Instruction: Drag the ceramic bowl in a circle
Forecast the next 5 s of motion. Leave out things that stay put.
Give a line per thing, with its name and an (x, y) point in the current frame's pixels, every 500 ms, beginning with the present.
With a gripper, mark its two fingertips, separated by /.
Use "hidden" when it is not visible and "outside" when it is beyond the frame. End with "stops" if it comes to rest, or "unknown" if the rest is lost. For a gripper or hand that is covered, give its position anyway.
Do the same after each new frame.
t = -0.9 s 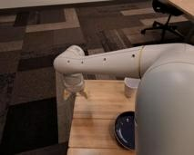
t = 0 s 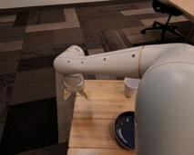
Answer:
robot's right gripper: (67, 101)/(86, 99) (67, 101)/(86, 99) (67, 101)/(86, 99) (69, 101)/(88, 99) (80, 102)/(99, 101) (99, 109)/(118, 110) (99, 109)/(119, 110) (105, 114)/(125, 117) (107, 126)/(128, 132) (114, 122)/(134, 128) (122, 113)/(141, 118)

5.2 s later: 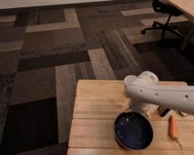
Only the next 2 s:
robot's right gripper: (128, 112)/(147, 118) (143, 122)/(166, 131) (130, 139)/(155, 149) (103, 126)/(124, 127) (114, 114)/(133, 111)

